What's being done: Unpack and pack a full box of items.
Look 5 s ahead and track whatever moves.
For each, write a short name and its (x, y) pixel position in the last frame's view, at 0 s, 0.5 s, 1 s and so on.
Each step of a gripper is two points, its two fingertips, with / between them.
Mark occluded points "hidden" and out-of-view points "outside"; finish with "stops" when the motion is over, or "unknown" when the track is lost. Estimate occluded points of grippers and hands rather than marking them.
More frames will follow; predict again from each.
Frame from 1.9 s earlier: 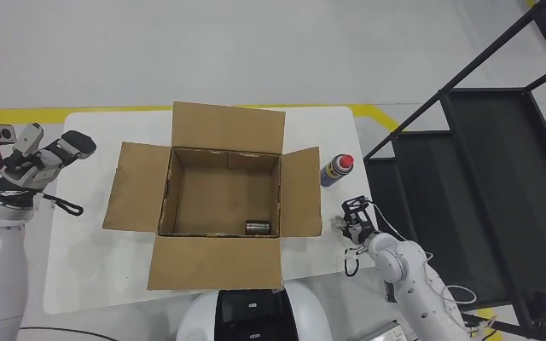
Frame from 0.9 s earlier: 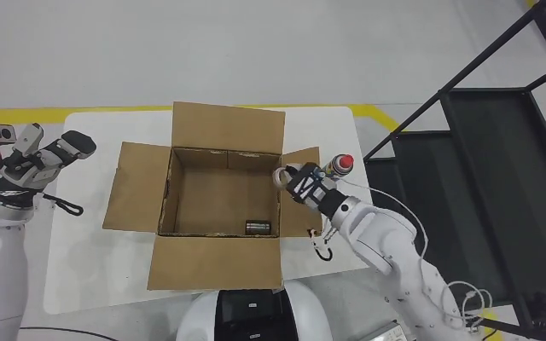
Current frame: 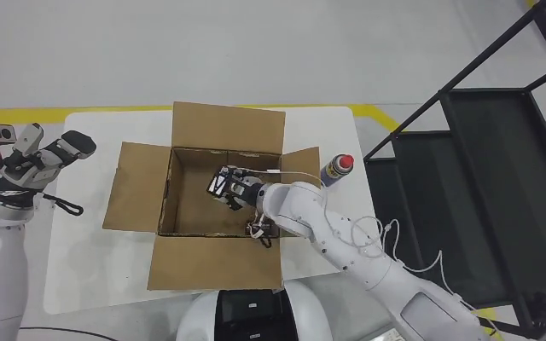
blue spray can with red cap: (336, 170) (336, 170) (336, 170) (336, 170) (336, 170) (336, 167) (340, 156) (309, 156) (237, 173) (234, 175) (220, 178)
robot's left gripper: (89, 133)/(32, 128) (89, 133)/(32, 128) (89, 133)/(32, 128) (89, 133)/(32, 128) (89, 133)/(32, 128) (89, 133)/(32, 128) (89, 133)/(32, 128) (89, 133)/(32, 128) (89, 133)/(32, 128) (89, 133)/(32, 128) (79, 128)/(27, 118)
robot's right gripper: (215, 201)/(232, 167) (295, 174)/(344, 137) (339, 181)/(383, 165) (322, 190)/(360, 176) (318, 178)/(354, 166) (320, 164)/(347, 157) (336, 152)/(358, 144) (284, 163)/(311, 140) (226, 189)/(242, 166) (234, 186)/(244, 165) (206, 210)/(227, 163)

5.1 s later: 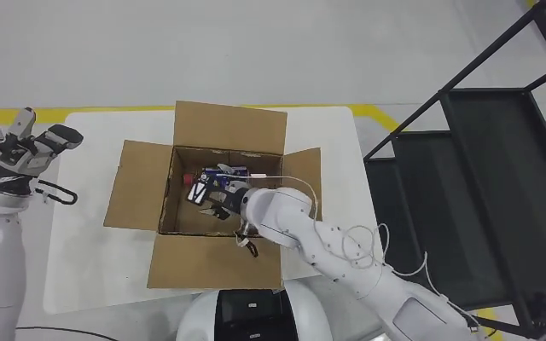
brown cardboard box: (221, 194) (221, 194) (221, 194) (221, 195) (221, 195) (221, 195) (221, 195) (221, 195) (221, 195) (223, 177) (223, 178)
small silver ring: hidden (231, 201) (231, 209) (230, 213) (230, 215) (229, 216) (229, 218) (229, 219) (229, 219) hidden hidden
blue spray can with red cap: (218, 178) (216, 179) (215, 189) (214, 195) (214, 196) (213, 198) (213, 199) (213, 200) (213, 200) (214, 199) hidden
robot's left gripper: (75, 125)/(25, 111) (105, 138)/(84, 114) (132, 148)/(110, 123) (157, 152)/(127, 131) (185, 166)/(174, 150) (187, 171)/(186, 158) (176, 158)/(156, 143) (172, 152)/(156, 138) (158, 141)/(142, 124) (168, 154)/(148, 143) (180, 193)/(167, 183)
robot's right gripper: (202, 214)/(226, 165) (251, 207)/(283, 156) (302, 191)/(336, 165) (284, 214)/(305, 184) (233, 227)/(257, 188) (236, 238)/(258, 193) (274, 260)/(292, 213) (271, 278)/(284, 236) (270, 315)/(271, 283) (278, 259)/(259, 238) (269, 231)/(255, 215)

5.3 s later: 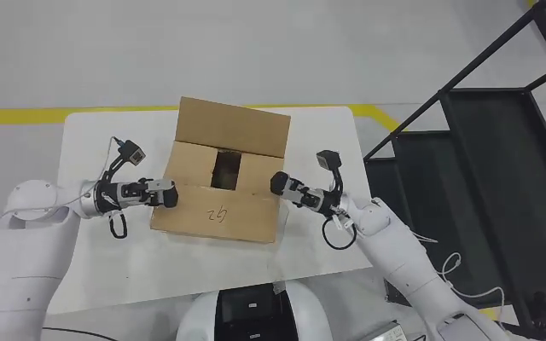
brown cardboard box: (223, 178) (223, 178) (219, 188) (216, 194) stops
strip of clear packing tape: (278, 243) (278, 243) (277, 243) (276, 243) (276, 243) (276, 243) (276, 243) (276, 243) (276, 243) (281, 228) (287, 209)
robot's left gripper: (179, 195)/(171, 183) (173, 204)/(166, 195) (176, 207)/(171, 198) (178, 205)/(172, 198) (178, 184)/(175, 174) (170, 184)/(171, 172) stops
robot's right gripper: (283, 194)/(271, 179) (280, 144)/(290, 139) (267, 149)/(277, 139) (267, 186)/(271, 162) (259, 200)/(266, 173) (274, 215)/(274, 184) (284, 263)/(289, 235) (280, 244)/(302, 217) (273, 230)/(303, 206) (273, 208)/(309, 189) (276, 199)/(314, 186)

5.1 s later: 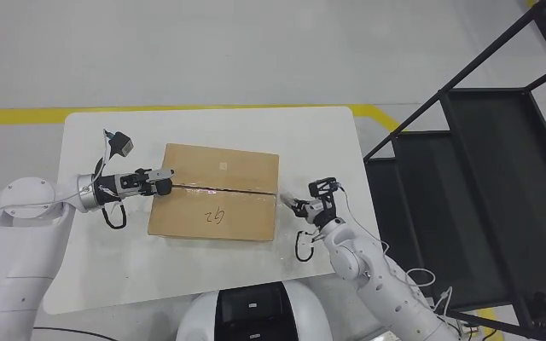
strip of clear packing tape: (288, 205) (300, 195) (298, 195) (293, 195) (294, 192) (279, 190) (271, 189) (269, 187) (263, 184) (247, 184) (243, 189)
robot's left gripper: (170, 183)/(171, 172) (170, 183)/(171, 172) (172, 187)/(179, 178) (172, 187)/(179, 178) (173, 188)/(180, 178) (173, 189)/(179, 179) (173, 189)/(178, 179) (175, 190)/(180, 180) (177, 189)/(182, 180) (174, 188)/(178, 179) (172, 183)/(173, 173)
robot's right gripper: (279, 196)/(316, 184) (288, 189)/(325, 178) (283, 189)/(322, 173) (264, 191)/(305, 167) (252, 197)/(293, 166) (245, 195)/(287, 162) (242, 195)/(283, 161) (262, 189)/(307, 156) (249, 191)/(294, 154) (229, 193)/(268, 154) (223, 213)/(259, 172)

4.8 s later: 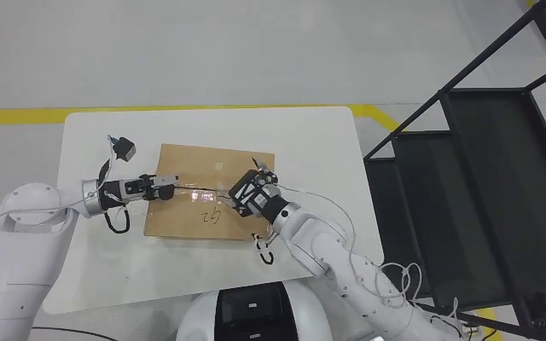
strip of clear packing tape: (243, 189) (244, 189) (242, 190) (241, 190) (237, 191) (229, 192) (228, 197) (228, 199) (226, 198) (223, 196) (220, 197)
robot's left gripper: (172, 188)/(176, 178) (172, 176)/(168, 166) (170, 174)/(168, 163) (170, 176)/(168, 165) (170, 175)/(168, 164) (169, 175)/(167, 164) (169, 172)/(164, 161) (170, 178)/(167, 169) (163, 179)/(160, 168) (168, 180)/(166, 170) (160, 178)/(156, 168)
robot's right gripper: (217, 200)/(257, 158) (245, 226)/(260, 190) (258, 194)/(279, 178) (249, 195)/(271, 176) (233, 198)/(256, 178) (209, 208)/(232, 185) (210, 212)/(230, 181) (212, 226)/(230, 202) (178, 225)/(193, 200) (193, 222)/(218, 196) (166, 218)/(188, 195)

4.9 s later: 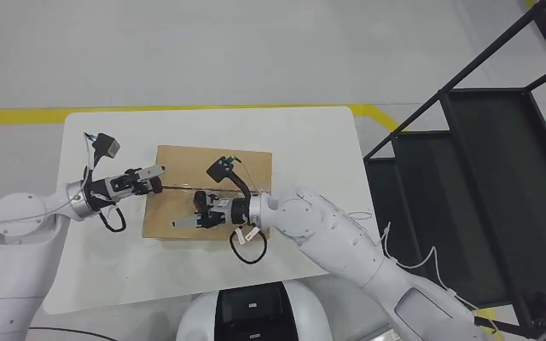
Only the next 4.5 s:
strip of clear packing tape: (222, 197) (213, 197) (212, 196) (211, 196) (211, 196) (211, 196) (210, 194) (208, 187) stops
robot's left gripper: (165, 179)/(162, 168) (158, 179)/(153, 167) (168, 185)/(169, 175) (159, 187)/(163, 180) (152, 191)/(164, 191) (160, 190)/(167, 191) (168, 188)/(168, 188) (168, 173)/(168, 173) (160, 172)/(160, 172) (161, 178)/(161, 178)
robot's right gripper: (174, 224)/(196, 200) (173, 207)/(183, 186) (207, 220)/(212, 188) (219, 233)/(223, 197) (221, 232)/(227, 197) (222, 230)/(230, 196) (223, 229)/(231, 196) (233, 226)/(239, 195) stops

